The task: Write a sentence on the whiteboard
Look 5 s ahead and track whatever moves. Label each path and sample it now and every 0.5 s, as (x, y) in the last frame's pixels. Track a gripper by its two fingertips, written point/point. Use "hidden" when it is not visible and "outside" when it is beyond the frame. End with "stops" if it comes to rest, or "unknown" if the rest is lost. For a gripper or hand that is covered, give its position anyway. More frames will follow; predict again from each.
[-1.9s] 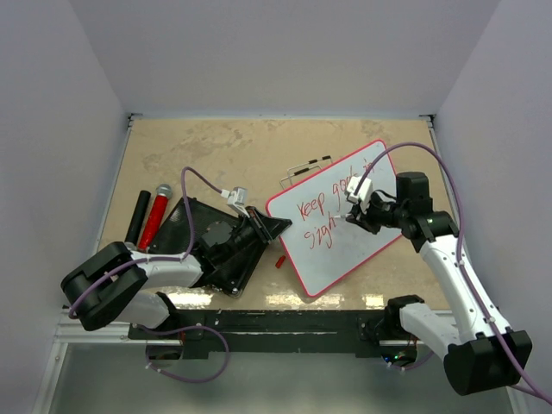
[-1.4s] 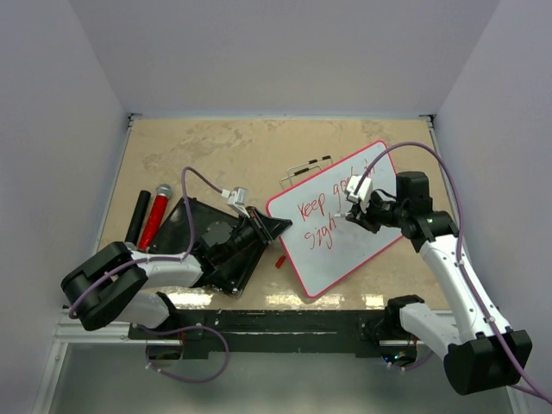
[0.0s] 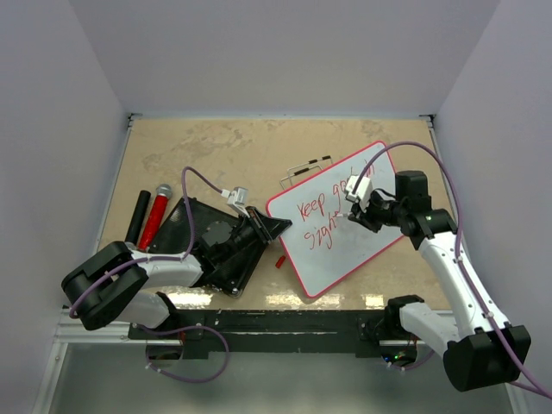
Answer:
red-framed whiteboard: (338, 217) (338, 217) (338, 217) (338, 217) (339, 217) (338, 215) (334, 214) (328, 218) stops
white marker with red tip: (348, 216) (354, 218) (355, 218) (357, 217) (360, 208) (359, 201) (354, 212) (354, 219) (350, 222) (354, 218) (360, 216)
robot's left gripper: (290, 221)/(290, 221) (290, 221)/(290, 221) (290, 221)/(291, 221) (290, 221)/(290, 221) (290, 221)/(290, 221) (283, 215)/(284, 215) (281, 215)/(282, 215) (275, 220)/(276, 220) (273, 222)/(273, 222) stops
robot's right gripper: (350, 216)/(351, 213) (355, 219)/(356, 216) (357, 216)/(359, 212) (357, 221)/(358, 217) (364, 198)/(366, 195) (360, 202)/(362, 199) (357, 213)/(358, 210) (357, 220)/(358, 217) (353, 223)/(354, 219) (355, 220)/(357, 216) (362, 217)/(363, 213)

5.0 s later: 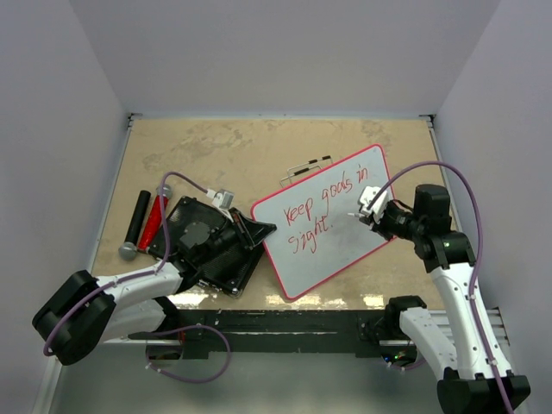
white marker with red tip: (360, 216) (355, 212) (353, 210) (348, 210) (348, 216) (351, 218) (352, 215) (353, 214) (352, 217) (353, 211) (354, 210)
robot's right gripper: (362, 217)/(363, 213) (358, 214)/(359, 211) (355, 213)/(356, 209) (349, 211)/(351, 208) (349, 216)/(351, 212) (353, 221)/(354, 217) (353, 216)/(354, 213) (355, 214)/(357, 211) (353, 219)/(355, 216) (354, 212)/(356, 209) (356, 211)/(358, 208)

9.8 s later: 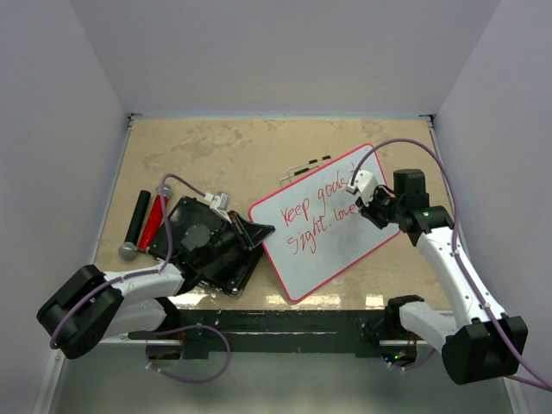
white marker with red tip: (362, 209) (365, 205) (372, 202) (383, 202) (379, 203) (375, 205) (373, 206) (373, 206) (375, 206) stops
robot's right gripper: (363, 212)/(365, 209) (366, 207)/(368, 204) (373, 204)/(376, 201) (386, 205)/(388, 202) (379, 206)/(382, 203) (375, 209)/(377, 205) (374, 208)/(376, 205) (375, 210)/(376, 207) (375, 213)/(377, 210) (378, 203)/(380, 200) (379, 212)/(381, 209)

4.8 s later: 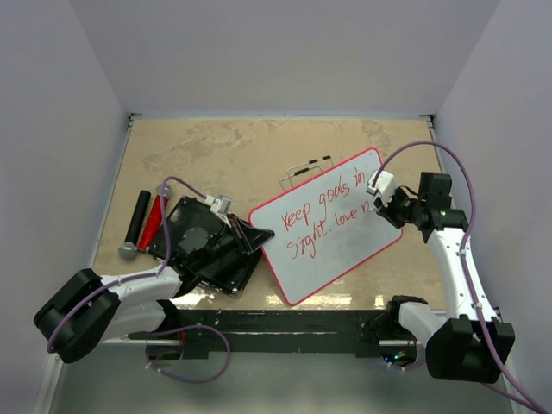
white marker with red tip: (377, 209) (379, 201) (381, 198) (382, 205) (385, 198) stops
robot's right gripper: (379, 211)/(381, 208) (380, 205)/(382, 203) (383, 201)/(386, 198) (383, 209)/(385, 206) (386, 199)/(389, 196) (392, 202)/(394, 199) stops

